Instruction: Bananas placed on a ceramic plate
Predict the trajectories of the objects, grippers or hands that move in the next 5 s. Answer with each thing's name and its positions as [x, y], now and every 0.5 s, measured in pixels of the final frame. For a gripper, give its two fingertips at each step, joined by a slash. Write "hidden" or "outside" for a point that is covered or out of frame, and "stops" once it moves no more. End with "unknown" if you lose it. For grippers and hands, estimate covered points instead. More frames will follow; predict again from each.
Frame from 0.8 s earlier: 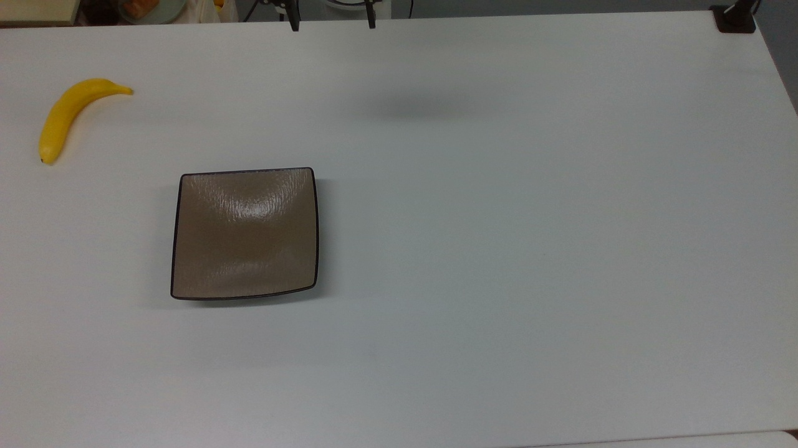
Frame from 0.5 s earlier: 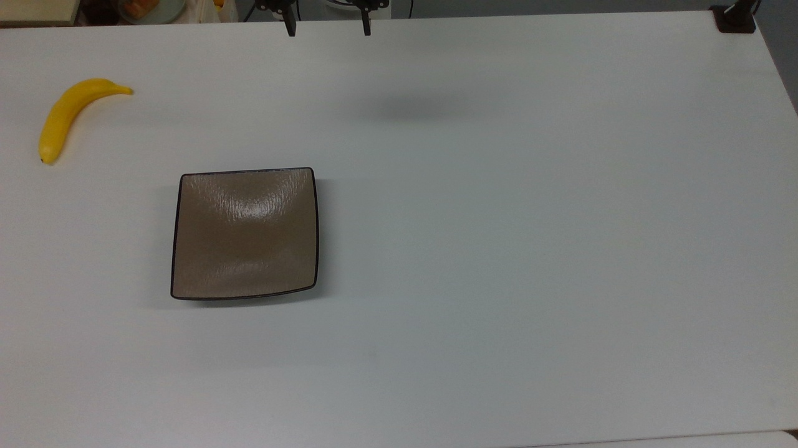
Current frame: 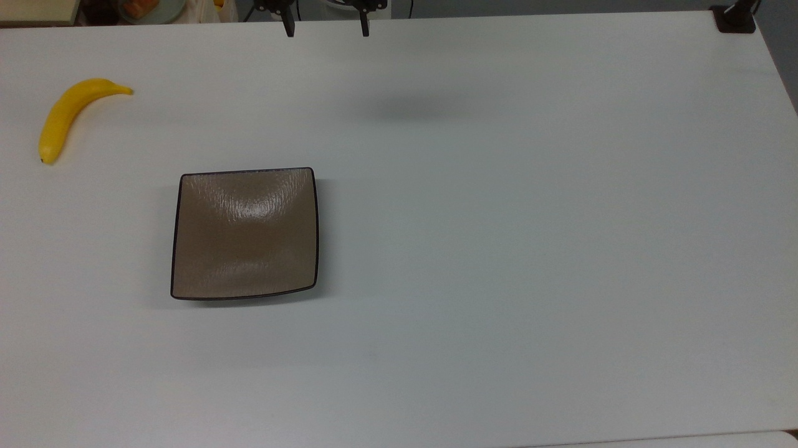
gripper: [294, 32]/[362, 30] [277, 30]/[345, 31] [182, 19]/[248, 24] [70, 4]/[128, 17] [22, 40]/[72, 59] [18, 67]/[67, 83] [37, 100]/[83, 115] [49, 110]/[94, 124] [49, 108]/[90, 121] [63, 115]/[79, 120] [50, 112]/[67, 117]

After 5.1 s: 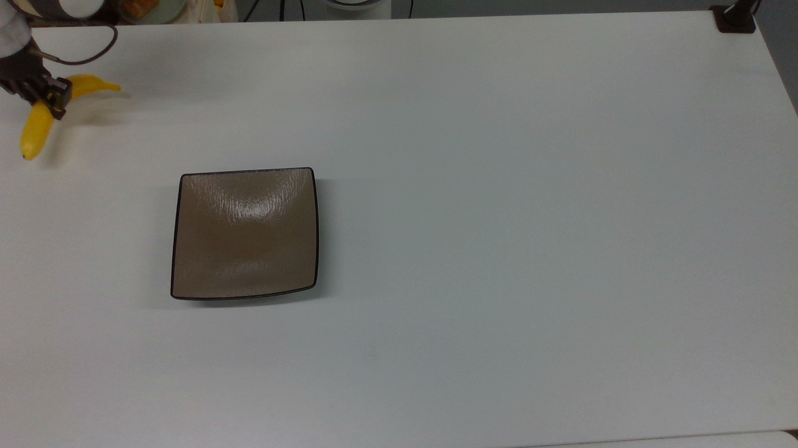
yellow banana: [59, 106] [51, 90] [90, 99] [156, 131] [207, 198] [232, 232] [238, 236] stops
gripper: [45, 110]/[62, 116] [36, 98]/[56, 102] [69, 107]/[90, 110] [139, 138]/[159, 143] [192, 201]/[210, 208] [217, 232]/[234, 238] [223, 236]/[241, 243] [201, 225]/[248, 243] [171, 103]/[227, 120] outside outside

